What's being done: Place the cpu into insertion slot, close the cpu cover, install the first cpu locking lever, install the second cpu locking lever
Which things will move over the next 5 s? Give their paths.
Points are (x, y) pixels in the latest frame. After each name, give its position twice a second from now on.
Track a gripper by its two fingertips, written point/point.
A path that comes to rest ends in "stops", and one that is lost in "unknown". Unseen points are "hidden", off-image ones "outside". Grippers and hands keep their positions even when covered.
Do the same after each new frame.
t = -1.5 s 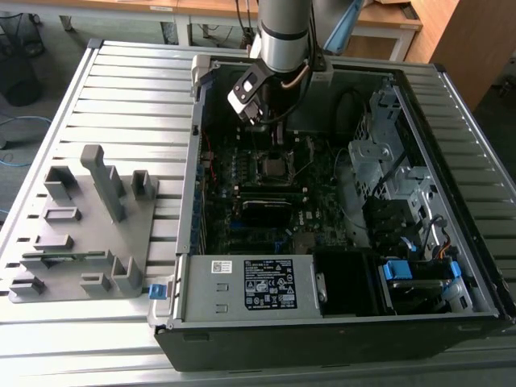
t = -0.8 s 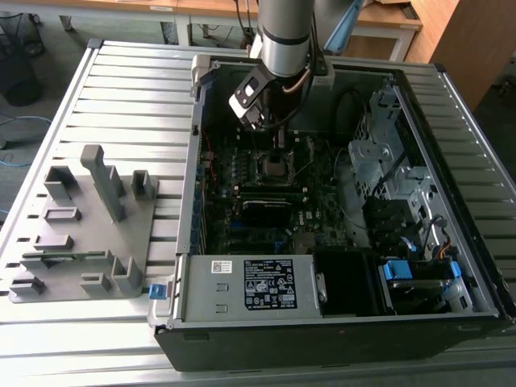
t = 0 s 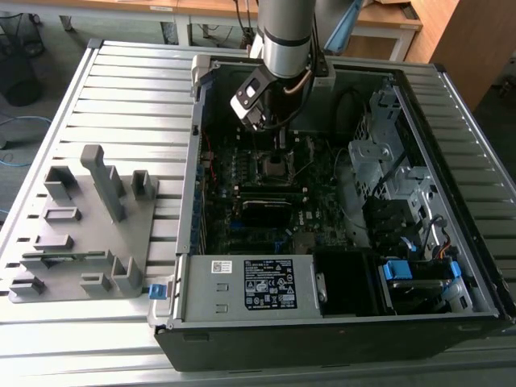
black robot gripper: (276, 163)/(277, 160) (276, 163)/(277, 160) (276, 163)/(277, 160) (276, 163)/(277, 160) (276, 162)/(277, 159) (276, 161)/(277, 158) (276, 159)/(277, 156) (277, 157)/(277, 154) (277, 155)/(277, 152) (278, 152)/(278, 149) (278, 151)/(278, 148)

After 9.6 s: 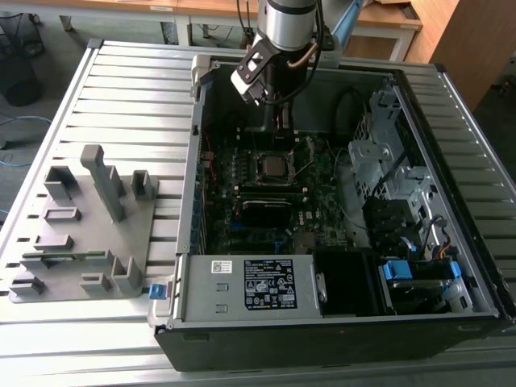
black robot gripper: (279, 141)/(279, 138) (280, 140)/(280, 137) (280, 139)/(280, 136) (280, 138)/(280, 135) (280, 137)/(280, 134) (280, 137)/(280, 134) (280, 136)/(280, 133) (282, 136)/(282, 133) (284, 136)/(284, 133) stops

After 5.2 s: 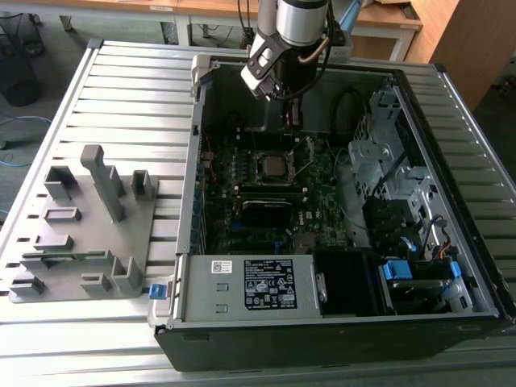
black robot gripper: (289, 135)/(289, 132) (289, 135)/(289, 132) (294, 136)/(294, 133) (300, 137)/(300, 133) (305, 137)/(305, 134) (305, 137)/(305, 134) (305, 137)/(305, 133) (305, 136)/(305, 133) (306, 136)/(306, 133) (308, 136)/(308, 133) (312, 137)/(312, 134)

